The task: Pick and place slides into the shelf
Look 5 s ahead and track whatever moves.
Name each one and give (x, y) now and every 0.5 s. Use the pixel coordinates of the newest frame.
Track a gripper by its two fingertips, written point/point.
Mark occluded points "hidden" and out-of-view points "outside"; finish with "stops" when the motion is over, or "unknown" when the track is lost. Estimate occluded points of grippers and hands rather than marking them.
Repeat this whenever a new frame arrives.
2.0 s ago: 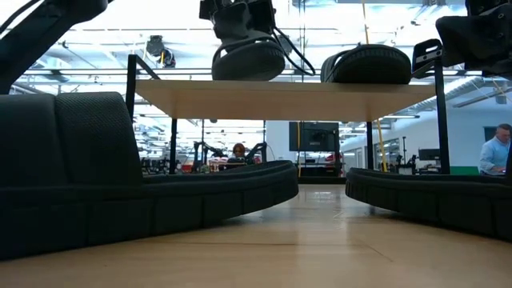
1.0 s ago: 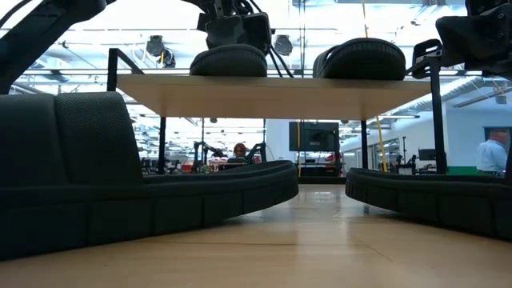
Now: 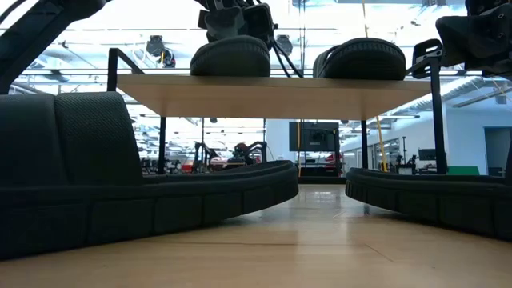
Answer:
robot's left gripper: (234, 42)/(234, 41) (240, 59)/(239, 58) (242, 73)/(238, 63) (243, 83)/(235, 58) (247, 70)/(238, 44) (240, 59)/(230, 38) (231, 49)/(228, 37) (221, 69)/(220, 68) (225, 63)/(225, 63) (225, 62)/(225, 62) (227, 59)/(227, 58)

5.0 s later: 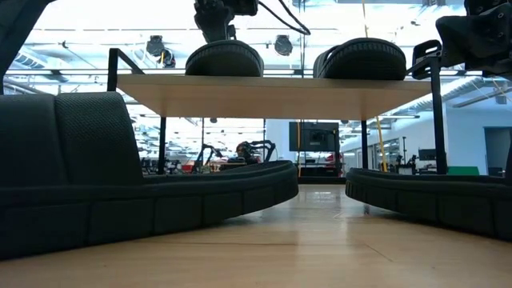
robot's left gripper: (227, 59)/(227, 58) (226, 65)/(226, 65) (209, 64)/(209, 64) (185, 92)/(185, 92) (182, 86)/(182, 86) (190, 79)/(190, 79) (192, 75)/(192, 75) (178, 61)/(178, 61) outside outside outside

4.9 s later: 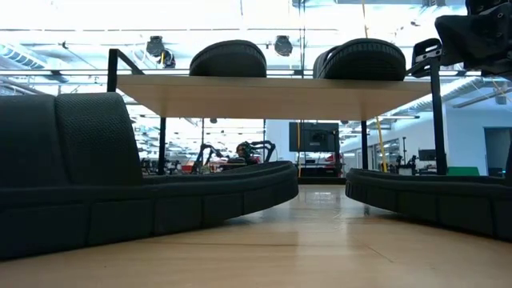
robot's left gripper: outside outside outside outside outside outside outside outside outside (116, 3)/(116, 3) (116, 3)/(116, 3)
robot's right gripper: (439, 24)/(439, 24) outside outside outside outside outside outside outside outside outside outside

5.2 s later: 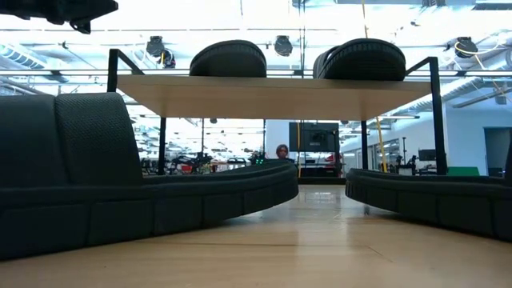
black slide sandal: (462, 194) (462, 194) (460, 191) (452, 185) (439, 182) (425, 159) (409, 119) (383, 136) (373, 165) (379, 181) (380, 181)
robot's left gripper: (116, 3)/(116, 3) (118, 7)/(118, 7) (118, 9)/(118, 9) stops
robot's right gripper: outside outside outside outside outside/(504, 146) (445, 112)/(444, 112) (405, 70)/(405, 70) (371, 107)/(371, 107) (361, 140)/(361, 140) (374, 167)/(368, 150) (399, 73)/(389, 64)

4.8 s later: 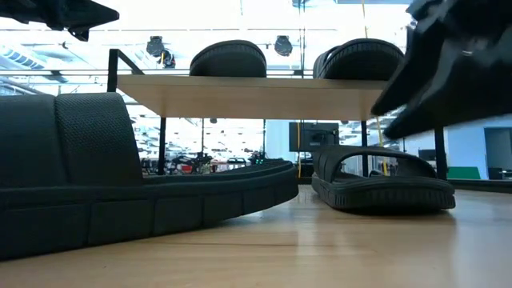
black slide sandal: (380, 181) (380, 181) (379, 180) (372, 179) (361, 178) stops
robot's left gripper: (118, 13)/(117, 12) (118, 13)/(117, 13) (118, 12)/(118, 12) (117, 8)/(116, 7) (117, 7)/(116, 6) (116, 6)/(116, 6) outside outside outside outside outside
robot's right gripper: (386, 134)/(376, 114) (449, 77)/(446, 76) (424, 182)/(424, 181) (413, 208)/(413, 208) (393, 168)/(393, 168) (375, 117)/(375, 117) outside outside outside outside outside

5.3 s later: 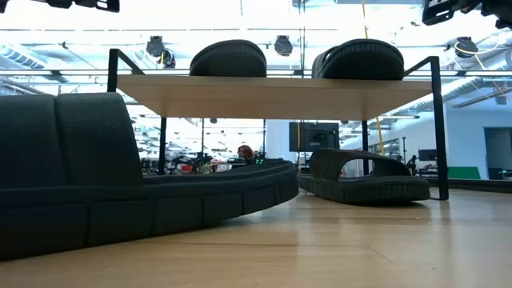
black slide sandal: (108, 182) (108, 182) (108, 182) (108, 182) (113, 178) (117, 175) (135, 145) (157, 107) (178, 136) (178, 161) (180, 169)
robot's left gripper: outside outside (28, 3)/outside (29, 75)/outside (85, 85)/outside (104, 131)/(30, 171) (119, 92)/(118, 92) (166, 97)/(166, 97) (195, 132)/(195, 132) (185, 143)/(179, 152) (188, 148)/(165, 170)

